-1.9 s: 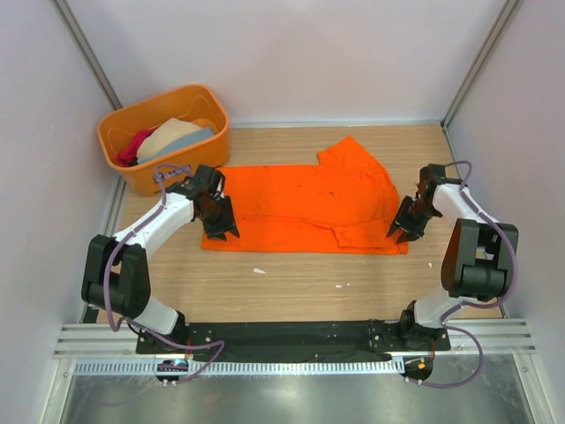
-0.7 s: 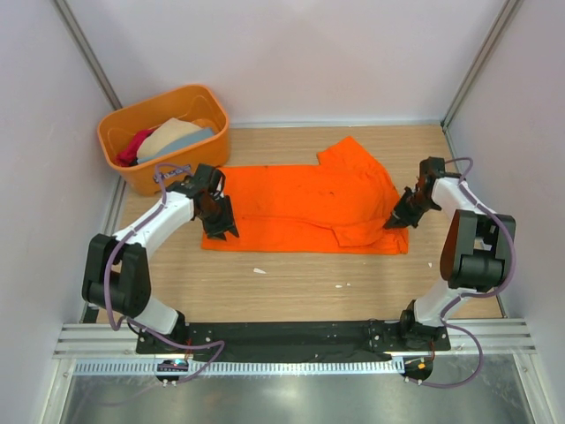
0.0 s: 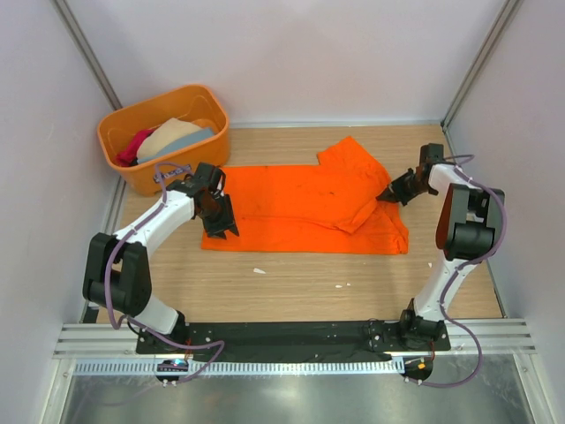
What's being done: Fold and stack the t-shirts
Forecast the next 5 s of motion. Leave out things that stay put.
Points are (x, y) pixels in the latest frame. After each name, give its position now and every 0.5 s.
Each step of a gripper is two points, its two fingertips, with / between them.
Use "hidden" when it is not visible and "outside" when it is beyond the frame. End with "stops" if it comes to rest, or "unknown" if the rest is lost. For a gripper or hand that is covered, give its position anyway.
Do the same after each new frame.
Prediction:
robot's left gripper: (228, 237)/(238, 233) (228, 236)/(238, 232) (229, 238)/(239, 234) (207, 232)/(216, 227) (205, 225)/(213, 221) (207, 220)/(213, 217) (208, 221)/(217, 216) (211, 218)/(217, 215) (213, 217)/(213, 217) (206, 218)/(206, 218) (204, 216)/(204, 216)
robot's right gripper: (378, 199)/(378, 199) (372, 177)/(378, 186) (352, 218)/(362, 225) (357, 219)/(366, 225) (364, 196)/(374, 202) (366, 195)/(370, 198) (367, 192)/(368, 193) (366, 193)/(366, 193) (364, 192)/(364, 193) (362, 179)/(363, 179) (366, 172)/(366, 172)

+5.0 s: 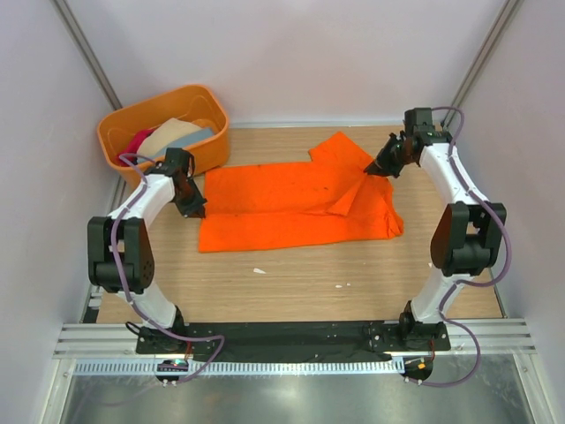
orange t-shirt: (305, 198) (305, 198) (305, 197) (305, 197) (305, 197) (305, 197) (305, 198) (308, 203) (311, 210) (312, 213) (312, 215)
robot's left gripper: (204, 216)/(204, 216) (201, 219)/(201, 219) (204, 216)/(204, 216) (205, 218)/(205, 218) (194, 220)/(206, 214) (212, 235)/(216, 233) (215, 239)/(217, 237) (213, 242)/(213, 242) (212, 248)/(212, 248) (207, 245)/(210, 243) (214, 260)/(216, 258)
robot's right gripper: (366, 172)/(366, 172) (365, 176)/(366, 176) (367, 179)/(367, 179) (368, 181)/(368, 181) (368, 182)/(377, 189) (391, 217)/(398, 221) (388, 224)/(398, 228) (401, 235)/(401, 235) (408, 244)/(410, 245) (402, 231)/(406, 234) (399, 244)/(405, 247)

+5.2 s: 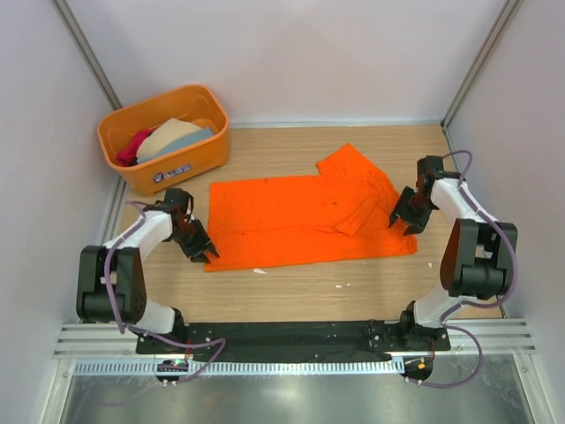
robot's left gripper: (211, 260)/(218, 255) (231, 242)/(236, 239) (280, 237)/(283, 235) (277, 243)/(281, 242) (274, 247)/(277, 246) (271, 246)/(275, 244) (264, 244)/(268, 243) (262, 249)/(266, 248) (249, 246)/(255, 244) (233, 253)/(235, 252) (225, 264)/(226, 263)
robot's right gripper: (390, 226)/(403, 234) (367, 213)/(371, 218) (372, 192)/(378, 196) (358, 223)/(367, 231) (349, 223)/(356, 230) (329, 190)/(337, 199) (344, 194)/(356, 202) (347, 202)/(360, 214) (342, 172)/(353, 185) (379, 211)/(385, 215) (397, 245)/(405, 250)

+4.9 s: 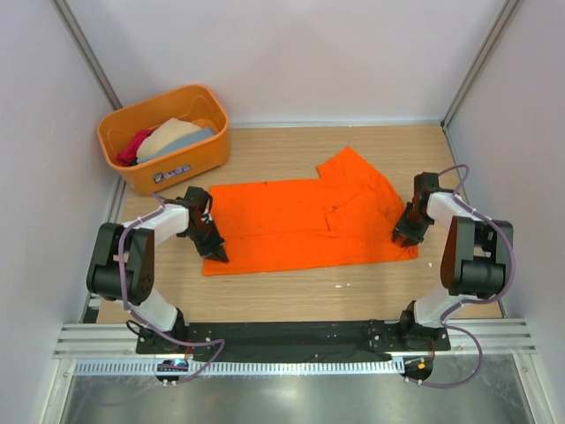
orange t-shirt: (313, 220) (312, 226) (312, 226) (312, 226) (312, 226) (312, 226) (312, 226) (312, 226) (313, 227) (325, 230) (328, 231)
robot's left gripper: (226, 261)/(227, 260) (212, 215)/(221, 211) (214, 193)/(221, 191) (209, 186)/(218, 185) (206, 186)/(216, 185) (211, 187)/(220, 186) (214, 200)/(223, 199) (220, 195)/(231, 194) (220, 201)/(231, 199) (219, 206)/(230, 204) (226, 194)/(232, 194)
robot's right gripper: (396, 241)/(403, 246) (396, 184)/(413, 195) (379, 157)/(392, 164) (351, 160)/(369, 164) (349, 161)/(368, 163) (357, 162)/(376, 165) (376, 167)/(394, 172) (392, 168)/(408, 173) (379, 218)/(391, 224) (403, 243)/(414, 250) (403, 192)/(417, 200)

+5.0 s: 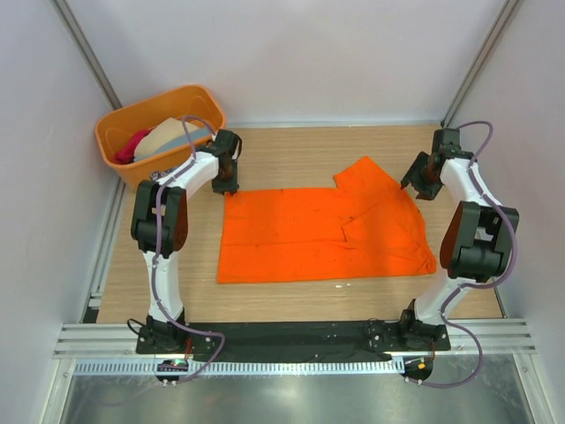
robot's right gripper: (403, 188)/(417, 197) (399, 186)/(416, 194) (402, 182)/(419, 190) (399, 191)/(414, 197) (394, 187)/(405, 192) (404, 189)/(404, 189) (404, 187)/(404, 187) (396, 178)/(405, 181) (396, 180)/(400, 181) (396, 180)/(396, 180) (396, 169)/(404, 171)

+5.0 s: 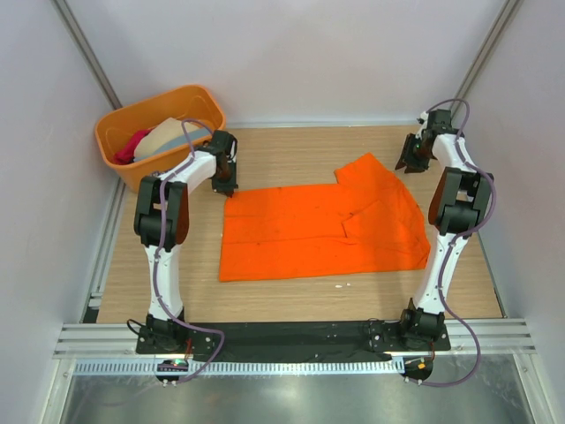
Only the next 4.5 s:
orange t-shirt: (328, 226) (328, 226) (329, 226) (329, 226) (328, 229) (327, 235) (326, 242) stops
robot's left gripper: (231, 195)/(231, 195) (231, 195)/(231, 195) (230, 195)/(230, 195) (230, 195)/(230, 195) (226, 199)/(226, 199) (224, 203)/(224, 203) (223, 219)/(223, 219) (222, 224)/(222, 224) (223, 228)/(223, 228) (218, 233)/(228, 233)
robot's right gripper: (395, 169)/(404, 172) (386, 174)/(394, 177) (395, 177)/(395, 177) (399, 171)/(399, 171) (404, 180)/(404, 180) (410, 196)/(410, 196) (413, 219)/(413, 219) (412, 226)/(412, 226) (413, 224)/(413, 224) (410, 227)/(418, 231)

